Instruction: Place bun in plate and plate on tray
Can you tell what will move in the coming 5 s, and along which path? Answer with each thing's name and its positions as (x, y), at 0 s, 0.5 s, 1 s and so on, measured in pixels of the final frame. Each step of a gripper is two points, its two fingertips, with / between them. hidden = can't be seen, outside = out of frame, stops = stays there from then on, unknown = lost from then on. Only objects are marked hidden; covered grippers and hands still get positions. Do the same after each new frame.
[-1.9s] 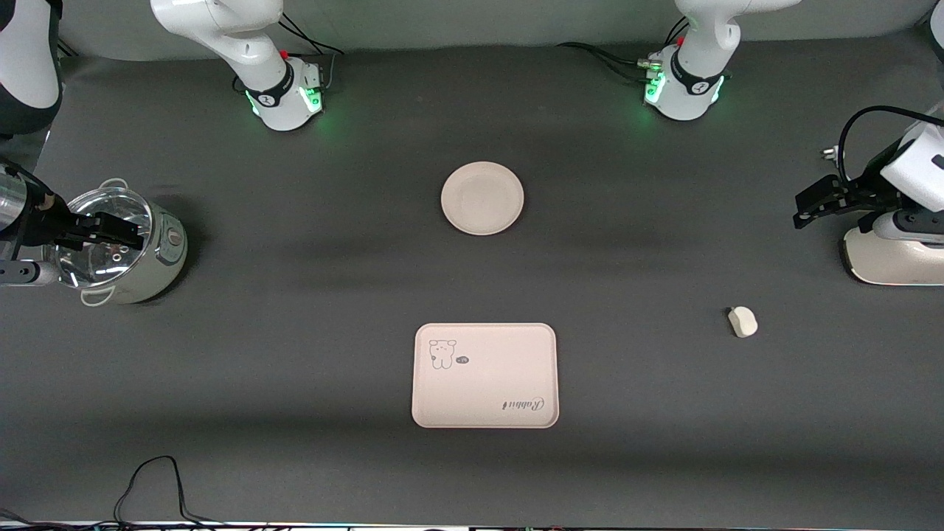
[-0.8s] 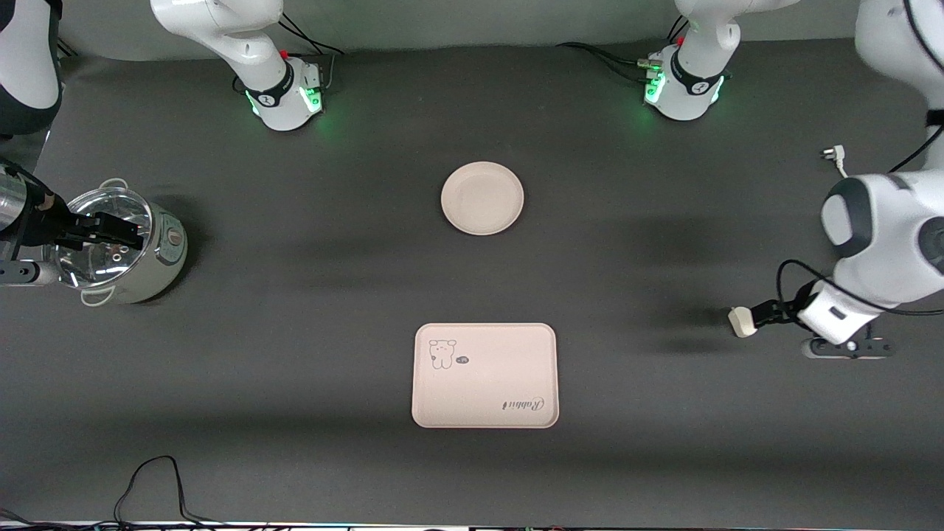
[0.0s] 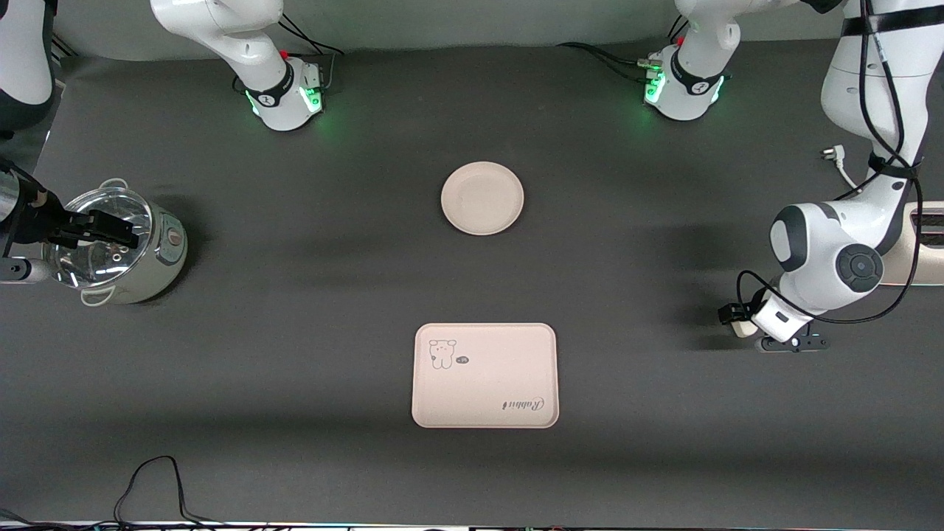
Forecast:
small white bun: (743, 322) (731, 312) (613, 261) (564, 239) (520, 218) (501, 209) stops
robot's left gripper: (724, 320)/(759, 319) (729, 312)/(736, 312) (619, 259)/(623, 259) (505, 206)/(509, 206) (489, 213)/(492, 213) (473, 213)/(503, 206) (471, 213)/(506, 204) (470, 213)/(506, 204) (499, 233)/(538, 224) (617, 257)/(668, 250) (741, 258)/(795, 248)
robot's right gripper: (78, 242)/(133, 243) (79, 242)/(134, 242) (79, 242)/(134, 242) (80, 242)/(134, 242) (80, 242)/(134, 242) (80, 242)/(134, 242) (83, 241)/(136, 242) (83, 241)/(136, 241) (84, 241)/(137, 241) (123, 227)/(176, 224) (286, 167)/(339, 169)

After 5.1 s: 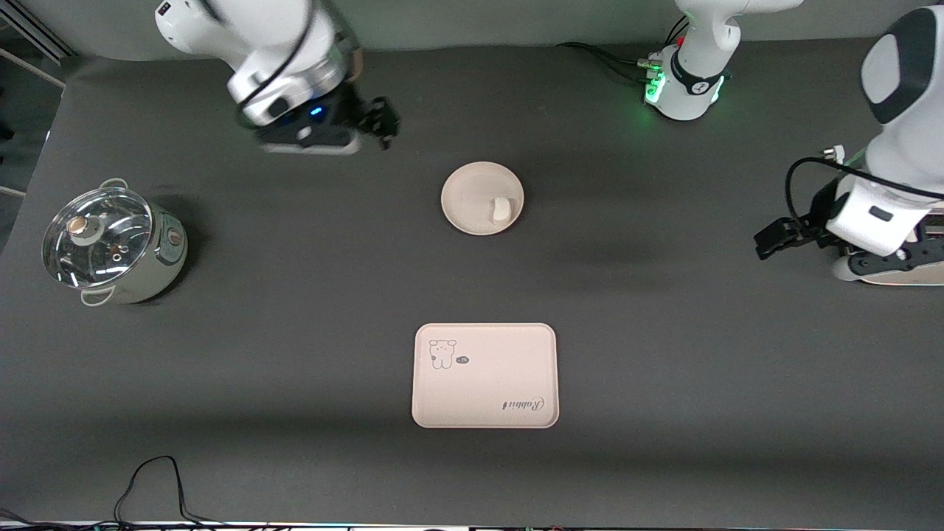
small white bun: (501, 209) (501, 209) (501, 209) (501, 209) (501, 209) (501, 209) (501, 209) (502, 211) (505, 212) (519, 198) (513, 203)
round cream plate: (482, 198) (482, 198) (482, 198) (482, 198) (482, 198) (482, 198) (482, 198) (483, 199) (487, 199) (500, 181) (492, 188)
robot's left gripper: (760, 254)/(815, 244) (782, 247)/(839, 238) (783, 240)/(841, 234) (799, 246)/(859, 241) (823, 245)/(885, 239) stops
robot's right gripper: (325, 146)/(378, 148) (417, 99)/(467, 101) (421, 146)/(467, 147) (415, 181)/(453, 179) (418, 207)/(453, 205) (427, 201)/(461, 199) (427, 203)/(459, 201) (441, 204)/(450, 204) (447, 201)/(449, 201) (458, 183)/(460, 183) (448, 187)/(450, 187)

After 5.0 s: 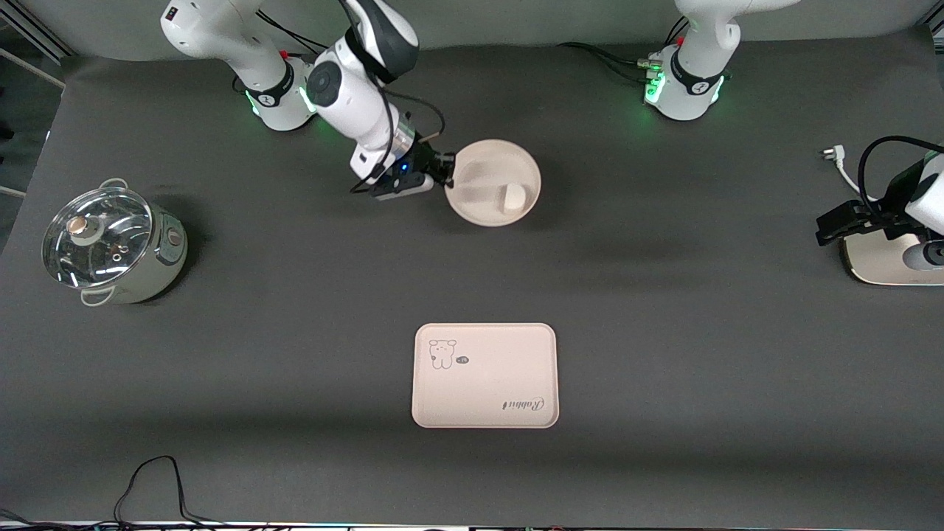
small white bun: (513, 198) (511, 279) (511, 344) (510, 384) (508, 391) stops
round cream plate: (493, 183) (489, 260) (489, 323) (490, 362) (490, 370) stops
robot's right gripper: (450, 183)/(452, 183) (439, 259)/(441, 259) (443, 337)/(445, 337) (445, 360)/(447, 360) (446, 365)/(447, 365) (440, 365)/(454, 367) (407, 350)/(445, 352) (284, 282)/(333, 281) (129, 210)/(185, 210) (78, 226)/(133, 226) (83, 228)/(138, 228)

